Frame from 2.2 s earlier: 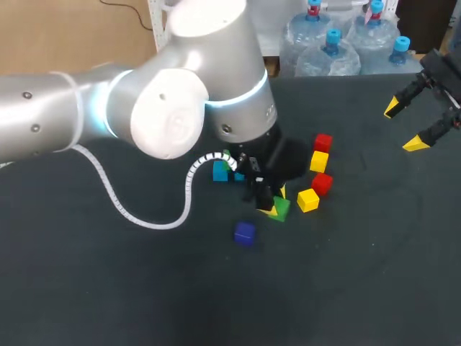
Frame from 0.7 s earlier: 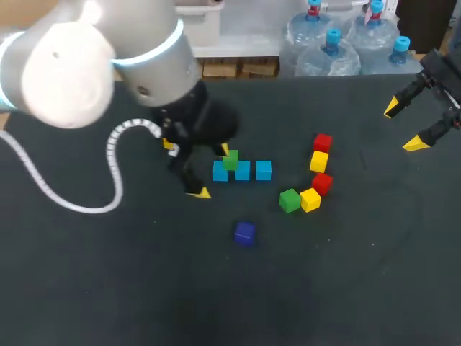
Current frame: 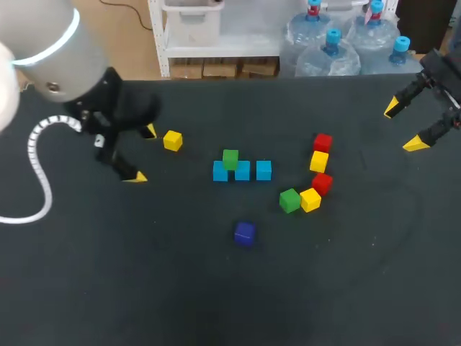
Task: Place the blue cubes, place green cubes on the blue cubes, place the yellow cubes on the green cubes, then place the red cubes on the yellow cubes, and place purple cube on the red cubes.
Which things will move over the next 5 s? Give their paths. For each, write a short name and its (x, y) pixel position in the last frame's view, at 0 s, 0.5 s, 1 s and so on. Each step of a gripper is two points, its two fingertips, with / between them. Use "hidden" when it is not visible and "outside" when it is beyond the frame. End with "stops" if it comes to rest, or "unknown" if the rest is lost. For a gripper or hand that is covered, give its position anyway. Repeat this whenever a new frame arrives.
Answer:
robot's right gripper: (405, 147)/(388, 116) (408, 144)/(391, 112) (393, 136)/(366, 103) (351, 154)/(322, 122) (328, 176)/(298, 145) (314, 190)/(280, 162) (308, 199)/(277, 170) (306, 202)/(279, 173) (301, 204)/(276, 174) (299, 206)/(279, 179) (300, 207)/(283, 183)

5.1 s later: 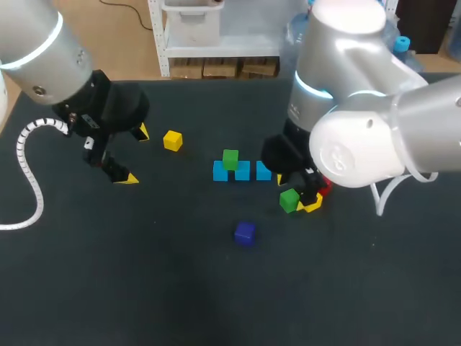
green cube: (290, 200) (288, 199) (289, 200) (289, 200) (290, 199) (287, 193) (276, 177) (265, 161) (259, 155) (257, 156) (254, 157)
robot's right gripper: (300, 207)/(284, 184) (298, 202)/(287, 186) (297, 202)/(285, 187) (298, 206)/(286, 192) (297, 203)/(288, 192) (297, 196)/(289, 186) (293, 173)/(289, 162) (271, 161)/(269, 149) (261, 159)/(260, 148) (260, 161)/(259, 150) (258, 162)/(257, 151)

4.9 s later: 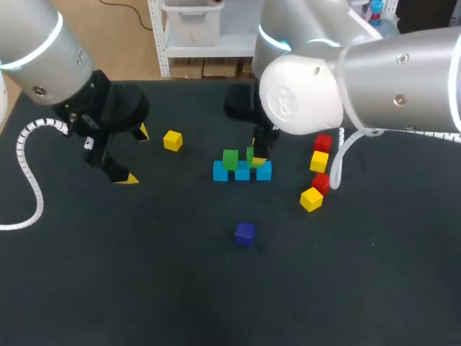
robot's right gripper: (258, 161)/(258, 151) (258, 162)/(258, 152) (258, 164)/(258, 153) (258, 163)/(258, 152) (259, 163)/(259, 153) (259, 163)/(258, 153) (258, 164)/(258, 154) (258, 164)/(258, 152) (260, 166)/(259, 142) (285, 148)/(281, 118) (311, 152)/(310, 121)

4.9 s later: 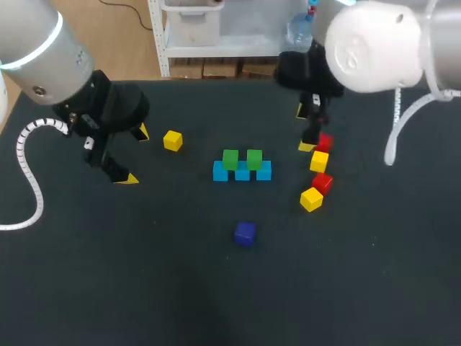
yellow cube: (319, 161) (319, 161) (319, 161) (319, 161) (319, 161) (319, 161) (319, 161) (319, 161) (319, 155) (314, 136) (278, 122)
robot's right gripper: (305, 148)/(303, 118) (321, 160)/(323, 128) (322, 169)/(325, 140) (323, 166)/(325, 149) (326, 170)/(327, 152) (325, 173)/(327, 156) (327, 172)/(329, 154) (326, 167)/(328, 155) (326, 164)/(327, 154) (323, 139)/(323, 128) (286, 125)/(285, 114)

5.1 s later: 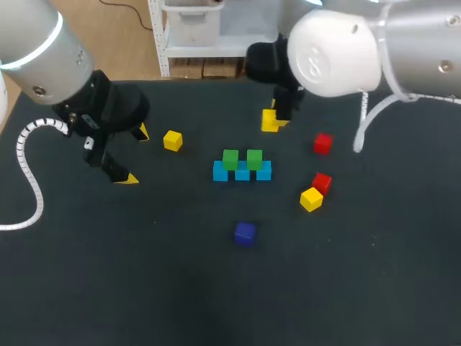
yellow cube: (270, 120) (250, 133) (247, 138) (245, 143) (243, 146) stops
robot's right gripper: (278, 123)/(277, 112) (258, 136)/(257, 125) (253, 144)/(252, 133) (253, 147)/(252, 137) (251, 149)/(250, 138) stops

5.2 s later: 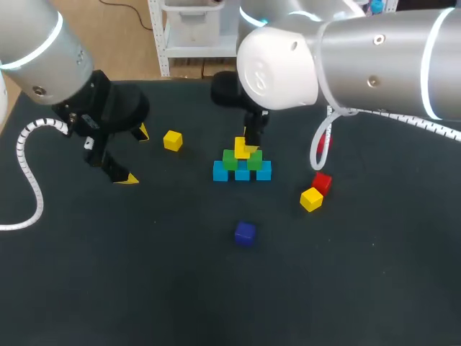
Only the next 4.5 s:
robot's right gripper: (250, 150)/(250, 140) (251, 151)/(250, 140) (252, 157)/(250, 134) (260, 148)/(259, 127) (263, 143)/(263, 142) (259, 143)/(259, 143) (258, 141)/(258, 141) (259, 140)/(259, 140) (269, 134)/(269, 134) (297, 150)/(289, 137)

